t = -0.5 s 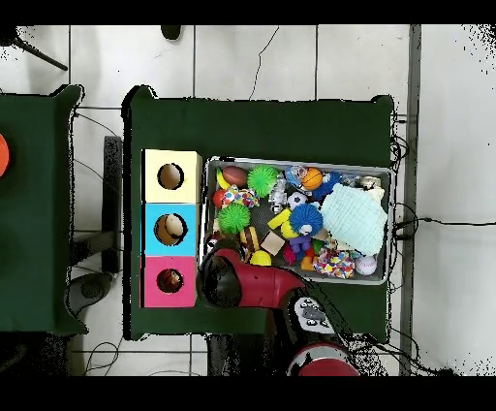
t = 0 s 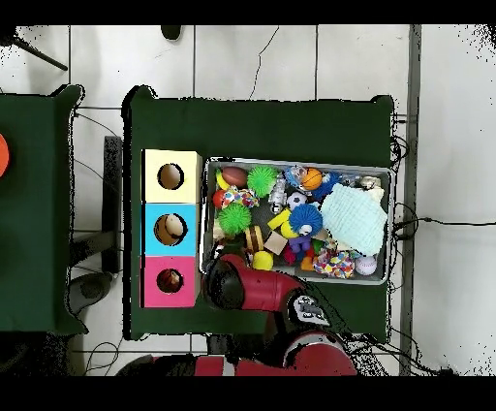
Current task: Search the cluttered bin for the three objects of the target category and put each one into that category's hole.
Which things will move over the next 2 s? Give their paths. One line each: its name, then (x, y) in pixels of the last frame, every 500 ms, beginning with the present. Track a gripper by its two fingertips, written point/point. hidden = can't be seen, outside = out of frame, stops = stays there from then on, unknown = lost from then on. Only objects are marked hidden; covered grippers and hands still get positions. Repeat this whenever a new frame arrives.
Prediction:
toy hamburger: (254, 238) (262, 231) (265, 229) stops
wooden cube: (275, 243) (277, 243) (281, 244) (285, 244) (286, 244)
yellow ball: (263, 261) (268, 261) (274, 262) (279, 262) (280, 263)
gripper: (230, 240)/(243, 244) (244, 241)/(257, 244) (256, 239)/(269, 242) (260, 236)/(273, 239) (262, 236)/(276, 239)

